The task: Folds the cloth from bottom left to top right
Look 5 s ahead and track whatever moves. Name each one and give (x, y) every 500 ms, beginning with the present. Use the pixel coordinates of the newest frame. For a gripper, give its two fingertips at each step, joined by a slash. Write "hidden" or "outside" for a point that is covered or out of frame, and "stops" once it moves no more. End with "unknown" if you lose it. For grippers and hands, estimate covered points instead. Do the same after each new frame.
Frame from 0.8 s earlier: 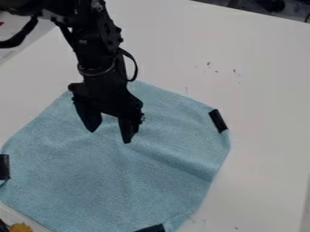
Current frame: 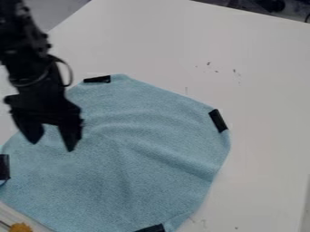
light blue cloth: (112, 159) (112, 159) (111, 159) (111, 158) (111, 157) (118, 154) (128, 152) (138, 150) stops
black robot gripper: (34, 143)/(70, 151) (20, 158)/(44, 165) (6, 173)/(17, 179) (1, 171)/(7, 175) (2, 157)/(8, 159) (27, 147)/(34, 149) (69, 141)/(77, 143) (112, 134)/(120, 137) (132, 126)/(152, 132) (144, 117)/(177, 127) (144, 108)/(179, 120)

